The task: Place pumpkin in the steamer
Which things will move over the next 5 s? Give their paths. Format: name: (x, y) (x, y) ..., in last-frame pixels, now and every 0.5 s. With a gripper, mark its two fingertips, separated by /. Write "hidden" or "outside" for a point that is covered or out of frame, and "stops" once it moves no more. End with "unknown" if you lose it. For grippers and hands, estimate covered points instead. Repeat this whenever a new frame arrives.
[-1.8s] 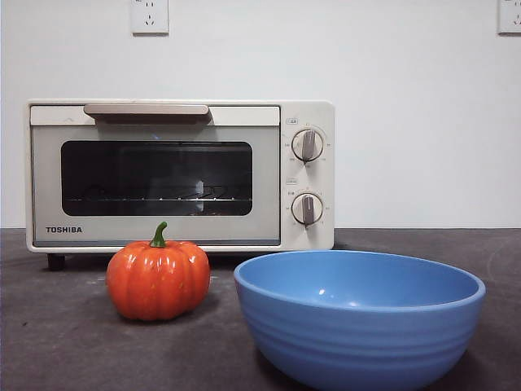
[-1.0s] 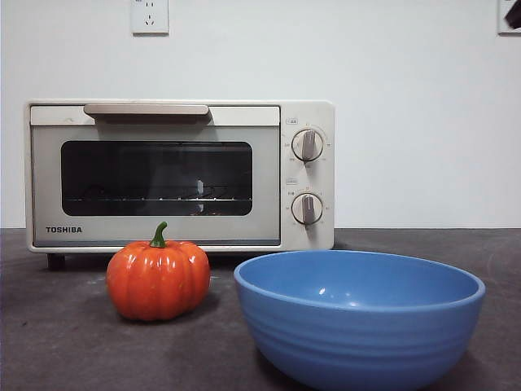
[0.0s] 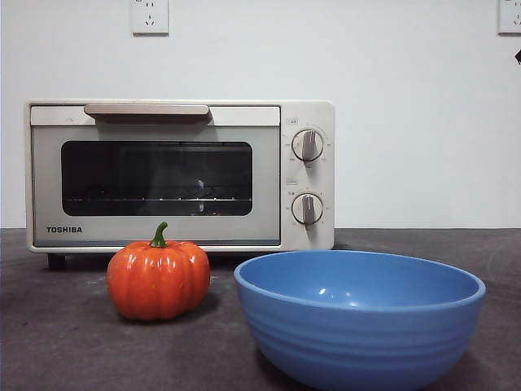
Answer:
small orange pumpkin: (158, 277) (158, 277) (158, 277) (158, 277) (158, 277) (157, 278) (157, 275) (192, 164) (290, 161) (344, 282) (353, 306)
right black gripper: (516, 55)/(519, 62) (362, 1)/(376, 51) (143, 49)/(216, 99) (98, 224)/(185, 222) (106, 288)/(195, 257) (104, 294)/(196, 260) (104, 293)/(196, 258) (141, 170)/(235, 163) (238, 171)/(330, 159) (297, 307)/(379, 264) (303, 327)/(386, 286)

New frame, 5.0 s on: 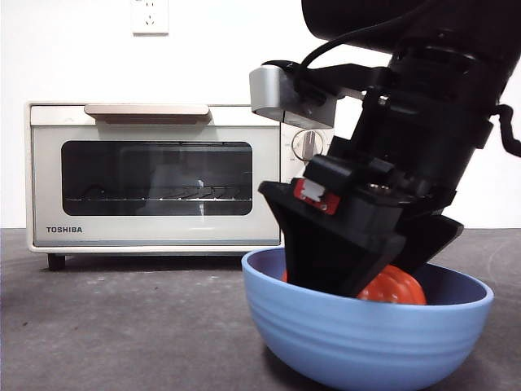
toaster oven door with window: (155, 175) (155, 175) (155, 175) (155, 175) (155, 175) (155, 175) (155, 175) (152, 175) (145, 195) (140, 242) (138, 267)
left black gripper: outside outside outside outside (96, 34)/(96, 33) (127, 82)/(126, 81) (146, 102)/(145, 101) (158, 106)/(156, 104) (131, 167)/(126, 165) (107, 200)/(102, 198) (89, 121)/(86, 119)
right black gripper: (303, 327)/(386, 287) (297, 190)/(368, 195) (381, 132)/(448, 177) (392, 117)/(457, 170) (391, 116)/(456, 169) (391, 116)/(456, 169) (391, 116)/(456, 169) (391, 116)/(456, 169) (391, 116)/(456, 169) (392, 117)/(457, 170) (405, 136)/(470, 182)

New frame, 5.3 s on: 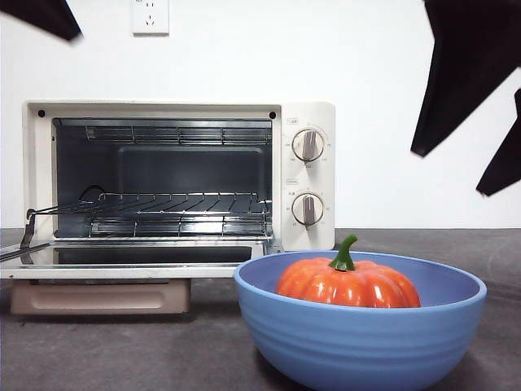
small orange pumpkin: (348, 301) (348, 301) (348, 301) (344, 292) (236, 135) (182, 147) (191, 166) (194, 172) stops
blue ribbed bowl: (360, 319) (360, 319) (360, 319) (357, 309) (237, 140) (182, 154) (189, 171) (192, 177) stops
right black gripper: (418, 153)/(482, 192) (411, 233)/(462, 252) (415, 295)/(454, 285) (415, 287)/(433, 282) (312, 136)/(325, 134) (246, 147)/(250, 151) (245, 166)/(249, 171) (242, 170)/(252, 177) (244, 126)/(270, 136) (279, 7)/(305, 16) (329, 51)/(353, 74)

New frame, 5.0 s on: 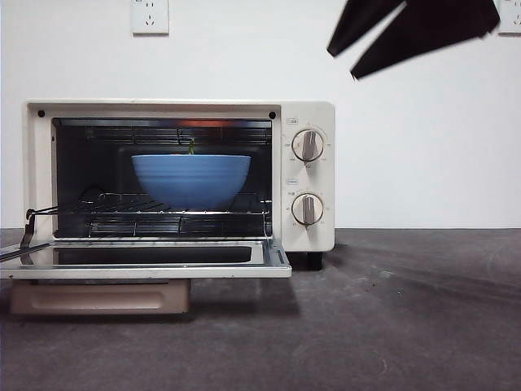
small orange pumpkin: (191, 174) (191, 174) (191, 174) (191, 174) (195, 172) (201, 168) hidden hidden hidden hidden hidden
blue ribbed bowl: (191, 180) (191, 180) (191, 180) (191, 180) (195, 178) (202, 171) (203, 166) (205, 170) stops
toaster oven door with window: (138, 267) (138, 267) (138, 267) (138, 267) (141, 261) (148, 233) (152, 192) (156, 175) stops
left black gripper: outside outside outside outside outside outside (15, 219)/(16, 215) (25, 158)/(25, 154) (20, 108)/(20, 105) outside outside
right black gripper: (331, 54)/(355, 77) (338, 73)/(360, 94) (329, 61)/(350, 87) (330, 63)/(352, 89) (332, 64)/(353, 90) (332, 64)/(353, 90) (332, 64)/(353, 90) (332, 64)/(353, 90) (325, 56)/(347, 82) (308, 33)/(329, 60) (291, 9)/(312, 32)

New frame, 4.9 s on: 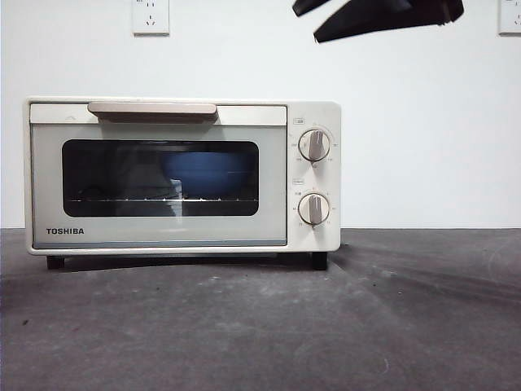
right black gripper: (296, 13)/(317, 39) (281, 0)/(300, 15) (281, 0)/(300, 15) (281, 0)/(300, 15) (281, 0)/(300, 15) (281, 0)/(300, 15) (281, 0)/(300, 15) (281, 0)/(300, 15) (281, 0)/(300, 15) (281, 0)/(300, 15) outside

